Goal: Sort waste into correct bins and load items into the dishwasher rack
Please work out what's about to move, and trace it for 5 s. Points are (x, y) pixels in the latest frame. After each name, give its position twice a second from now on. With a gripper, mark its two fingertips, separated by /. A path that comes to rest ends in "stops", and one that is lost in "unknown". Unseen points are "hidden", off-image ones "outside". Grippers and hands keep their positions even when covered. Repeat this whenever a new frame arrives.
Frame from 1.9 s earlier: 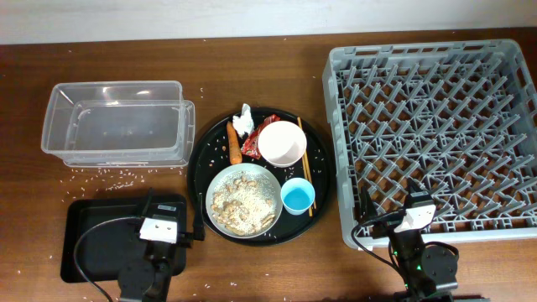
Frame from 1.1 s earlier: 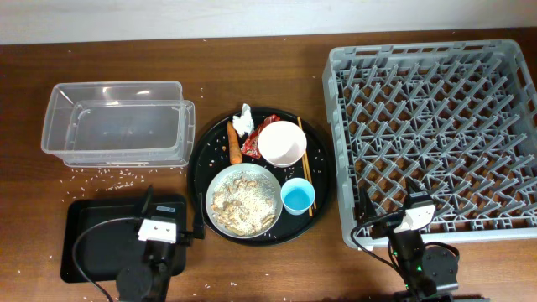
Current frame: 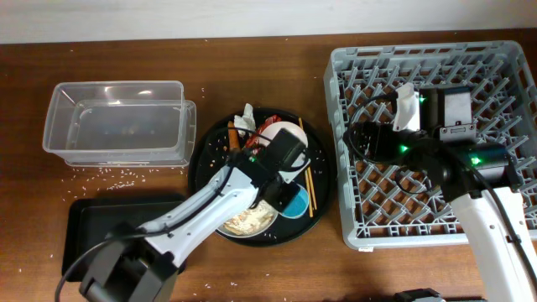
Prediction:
blue cup: (293, 201) (267, 127) (357, 133) (447, 139) (462, 186) (467, 185) stops
pale pink bowl: (282, 143) (282, 143) (282, 143) (282, 143) (282, 143) (282, 143) hidden (441, 106) (429, 108) (420, 109) (420, 109)
wooden chopstick: (307, 164) (307, 164) (307, 164) (307, 164) (307, 164) (307, 164) (308, 165) (308, 165) (308, 165) (314, 157) (327, 151)
left gripper: (283, 193)/(289, 199) (243, 113)/(239, 128) (250, 117)/(248, 127) (258, 120)/(257, 126) (259, 121)/(258, 127) (183, 113)/(185, 146) (172, 115)/(176, 151) (168, 116)/(173, 153) stops
right gripper: (349, 131)/(350, 149) (298, 109)/(296, 146) (371, 117)/(368, 151) (445, 126)/(440, 156) (451, 162)/(478, 197) (295, 144)/(307, 144) (400, 110)/(408, 124) (436, 95)/(443, 112) (353, 133)/(364, 140) (309, 153)/(318, 154) (318, 143)/(325, 142)

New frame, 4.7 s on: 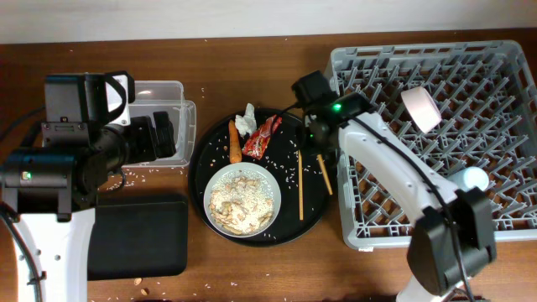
wooden chopstick: (318, 151) (334, 150) (349, 149) (353, 150) stops
wooden chopstick: (300, 174) (314, 153) (327, 132) (339, 137) (350, 149) (354, 154) stops
orange carrot: (234, 143) (233, 148) (231, 152) (231, 153) (231, 153) (226, 152) (219, 150) (212, 148) (163, 182) (154, 227) hidden
crumpled white tissue: (243, 121) (241, 125) (239, 128) (238, 129) (238, 129) (237, 130) (236, 131) (234, 133) (234, 133) (235, 135) (217, 136)
grey plate: (243, 200) (246, 204) (249, 208) (249, 209) stops
rice and food scraps: (241, 204) (244, 208) (248, 213) (248, 214) stops
left gripper: (168, 116)/(173, 153) (168, 116)/(173, 153) (168, 116)/(173, 153) (168, 116)/(173, 153) (168, 116)/(173, 153) (176, 122)/(184, 150) (191, 133)/(202, 146) (205, 144)/(220, 142) (146, 153)/(163, 158) (165, 152)/(182, 164) (234, 142)/(247, 145)
right gripper: (315, 149)/(321, 148) (320, 139)/(327, 138) (325, 128)/(332, 127) (346, 147)/(369, 147) (372, 175)/(413, 174) (381, 184)/(431, 185) stops

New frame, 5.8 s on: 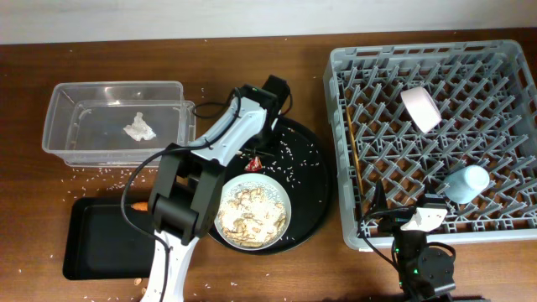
red wrapper: (256, 149) (211, 138) (166, 126) (166, 126) (166, 126) (166, 126) (166, 126) (166, 126) (166, 126) (166, 126) hidden
grey plate: (252, 211) (252, 211) (252, 211) (250, 209) (240, 172) (212, 175) (180, 188) (148, 202) (144, 206) (200, 160) (313, 97)
rice and food scraps: (251, 216) (251, 216) (251, 216) (250, 214) (237, 175) (210, 187) (179, 215) (149, 242) stops
left gripper: (251, 151)/(263, 154) (266, 186)/(277, 193) (280, 221)/(291, 232) (278, 229)/(289, 240) (272, 188)/(284, 200) (240, 184)/(247, 195) (202, 192)/(202, 203) (164, 200)/(157, 210) (158, 200)/(151, 211) (208, 162)/(202, 171) (314, 109)/(310, 116)

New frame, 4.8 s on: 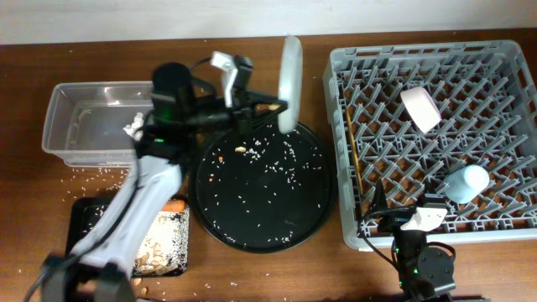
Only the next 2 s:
grey plate: (289, 85) (349, 117) (365, 126) stops
left gripper: (286, 103)/(283, 110) (357, 117)/(352, 124) (175, 128)/(184, 159) (143, 152)/(157, 188) (120, 199)/(166, 191)

